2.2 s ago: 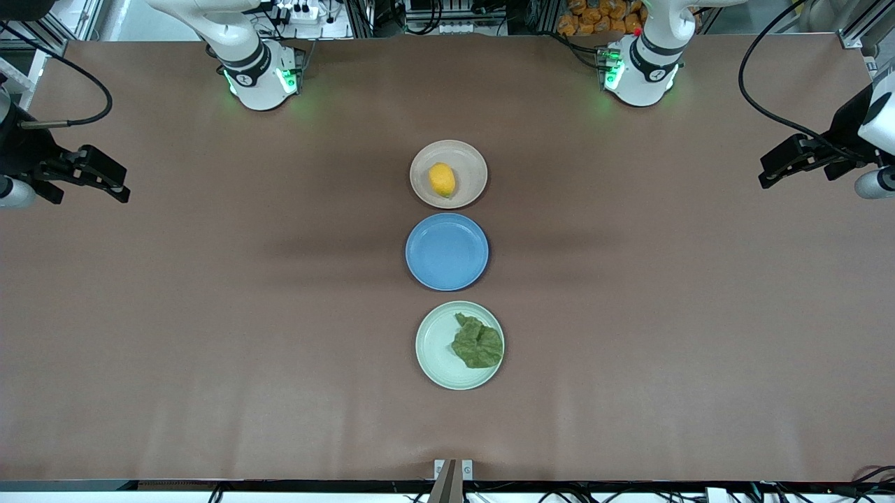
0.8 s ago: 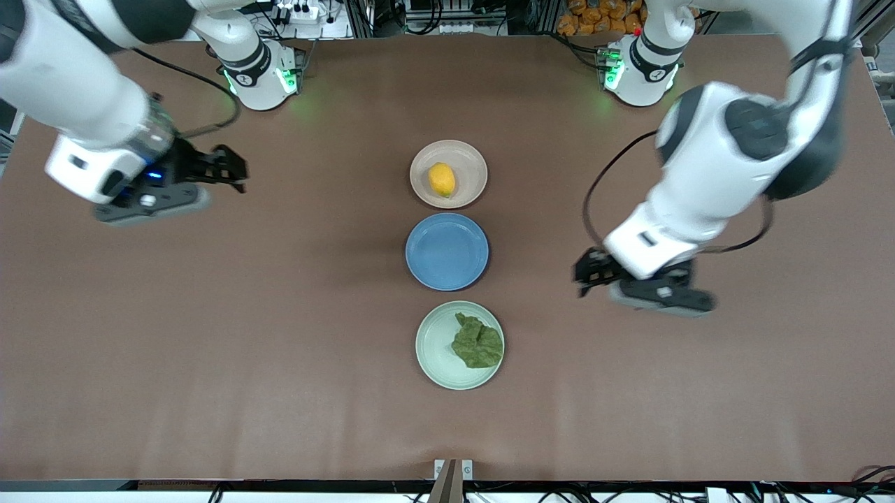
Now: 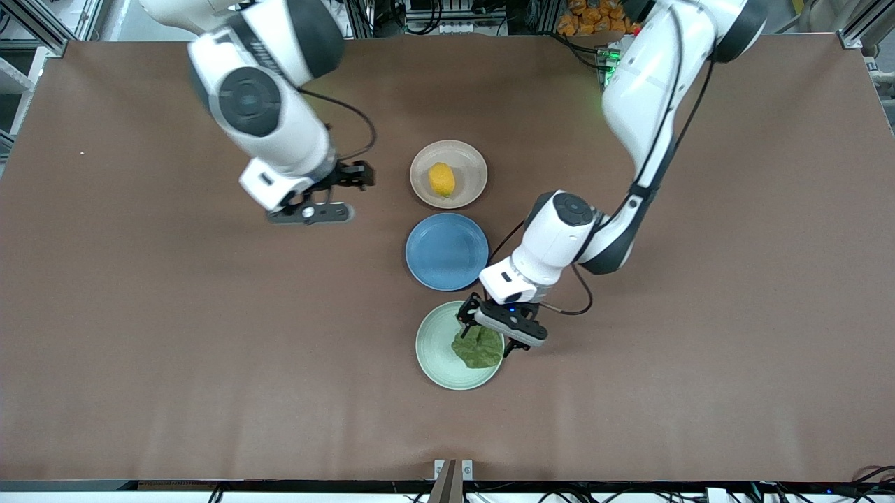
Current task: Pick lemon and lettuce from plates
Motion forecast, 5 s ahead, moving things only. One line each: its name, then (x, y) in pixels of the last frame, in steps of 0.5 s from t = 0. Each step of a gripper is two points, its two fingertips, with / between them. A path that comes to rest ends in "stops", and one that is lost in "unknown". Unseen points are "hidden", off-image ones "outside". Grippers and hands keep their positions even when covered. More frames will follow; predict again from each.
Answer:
yellow lemon: (442, 179) (442, 179) (442, 179) (442, 179) (442, 179) (442, 179) (442, 179) (427, 192) (366, 226) (297, 243) (259, 250)
green lettuce leaf: (477, 342) (477, 342) (477, 346) (477, 350) (477, 351) (476, 354) (484, 355) (559, 333) (653, 292) (667, 277) (663, 277)
robot's left gripper: (462, 337)/(501, 355) (459, 339)/(495, 359) (452, 332)/(486, 352) (460, 337)/(489, 354) (464, 342)/(473, 347) (468, 344)/(468, 345) (472, 353)/(473, 353) (563, 333)/(564, 333) (664, 298)/(664, 298) (669, 286)/(669, 287) (654, 280)/(662, 281)
robot's right gripper: (315, 187)/(363, 185) (376, 170)/(418, 175) (416, 171)/(453, 176) (419, 176)/(454, 180) (422, 181)/(456, 184) (425, 179)/(457, 184) (432, 180)/(457, 184) (414, 189)/(442, 195) (357, 224)/(386, 228) (275, 247)/(303, 247) (245, 250)/(272, 249)

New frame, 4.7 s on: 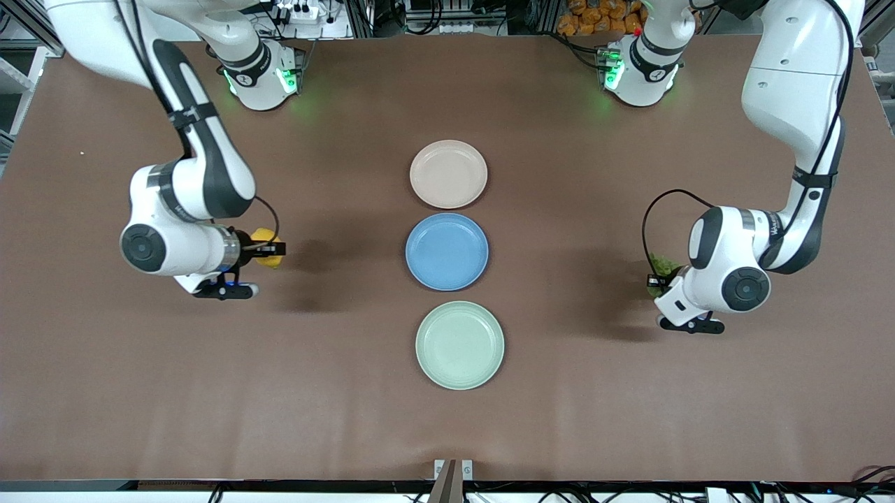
robot's left gripper: (662, 283)/(663, 283) (651, 283)/(673, 284) (680, 273)/(729, 276) (720, 245)/(779, 246) (722, 228)/(781, 228) (729, 222)/(789, 221) (736, 217)/(796, 215) (737, 215)/(798, 213) (740, 214)/(801, 212) (748, 204)/(810, 202) (764, 190)/(828, 187)
robot's right gripper: (254, 249)/(281, 249) (237, 253)/(263, 251) (237, 255)/(263, 254) (221, 252)/(255, 251) (146, 237)/(187, 235) (69, 214)/(119, 214) (16, 200)/(77, 203) (2, 197)/(67, 199) stops

